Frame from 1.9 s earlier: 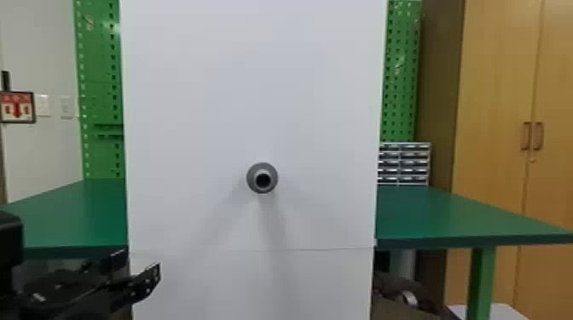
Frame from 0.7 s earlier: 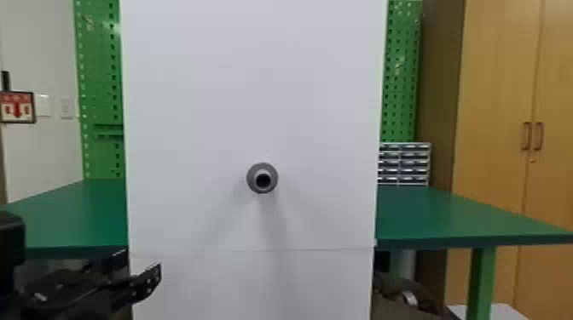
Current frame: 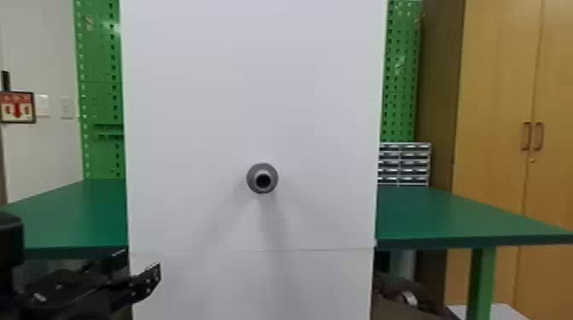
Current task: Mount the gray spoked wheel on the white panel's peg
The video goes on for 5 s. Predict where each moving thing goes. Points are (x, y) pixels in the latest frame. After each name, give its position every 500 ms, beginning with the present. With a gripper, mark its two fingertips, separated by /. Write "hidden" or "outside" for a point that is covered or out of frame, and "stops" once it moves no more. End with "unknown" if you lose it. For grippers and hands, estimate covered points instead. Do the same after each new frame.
gray spoked wheel: hidden hidden hidden (276, 301) (261, 253) (249, 213) (250, 190) (258, 178) (265, 176) stops
robot's left gripper: (132, 249)/(162, 261) (132, 249)/(162, 261) (132, 250)/(162, 261) (135, 249)/(165, 261) (144, 250)/(173, 261) (152, 249)/(181, 262) (154, 249)/(183, 261) (157, 248)/(186, 261) stops
robot's right gripper: outside outside outside (346, 298)/(352, 298) (331, 253)/(336, 254) (321, 222)/(326, 223) (324, 204)/(330, 205) (332, 196)/(338, 198) (339, 196)/(345, 197) stops

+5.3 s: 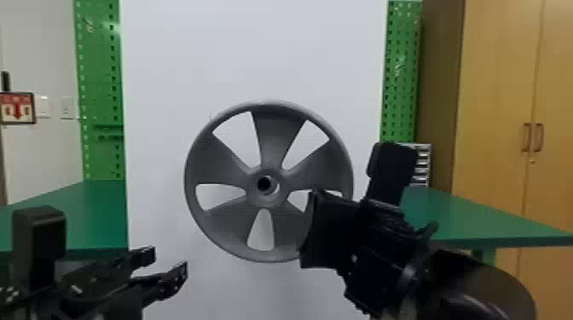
robot's right gripper: (338, 200)/(344, 202) (335, 199)/(340, 200) (332, 198)/(337, 199) (331, 197)/(336, 199) (333, 196)/(338, 197) (332, 198)/(337, 199) (330, 199)/(335, 200) (330, 197)/(335, 198) stops

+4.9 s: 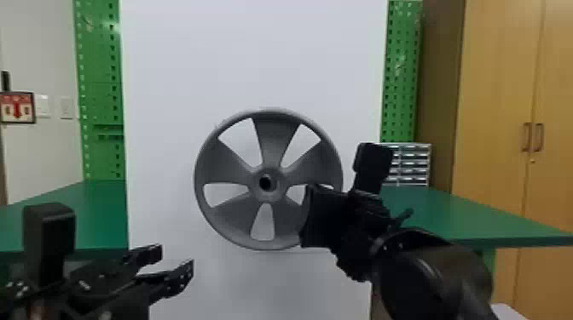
robot's left gripper: (166, 244)/(194, 257) (166, 244)/(194, 257) (166, 243)/(194, 256) (167, 242)/(195, 256) (169, 241)/(196, 255) (170, 241)/(198, 254) (173, 240)/(200, 254) stops
robot's right gripper: (330, 192)/(335, 193) (325, 196)/(330, 197) (326, 195)/(330, 196) (324, 196)/(328, 197) (323, 194)/(328, 195) (322, 194)/(327, 195) (316, 194)/(321, 195) (320, 194)/(324, 195) (322, 192)/(326, 193) (329, 190)/(334, 191) (331, 188)/(336, 190)

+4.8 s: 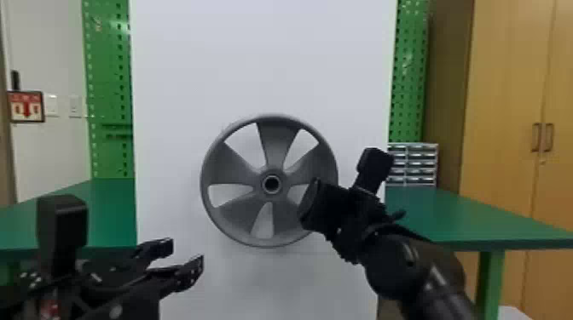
robot's left gripper: (177, 238)/(204, 252) (176, 238)/(204, 253) (177, 239)/(204, 253) (177, 238)/(204, 253) (176, 239)/(203, 253) (171, 239)/(199, 253) (165, 240)/(192, 252) (162, 239)/(190, 251) (153, 234)/(181, 246) (146, 237)/(174, 249) (139, 239)/(167, 250)
robot's right gripper: (331, 188)/(336, 190) (325, 186)/(339, 193) (313, 182)/(345, 197) (309, 181)/(350, 201) (304, 180)/(346, 201) (285, 201)/(331, 218) (281, 243)/(329, 252) (302, 285)/(352, 289) outside outside outside

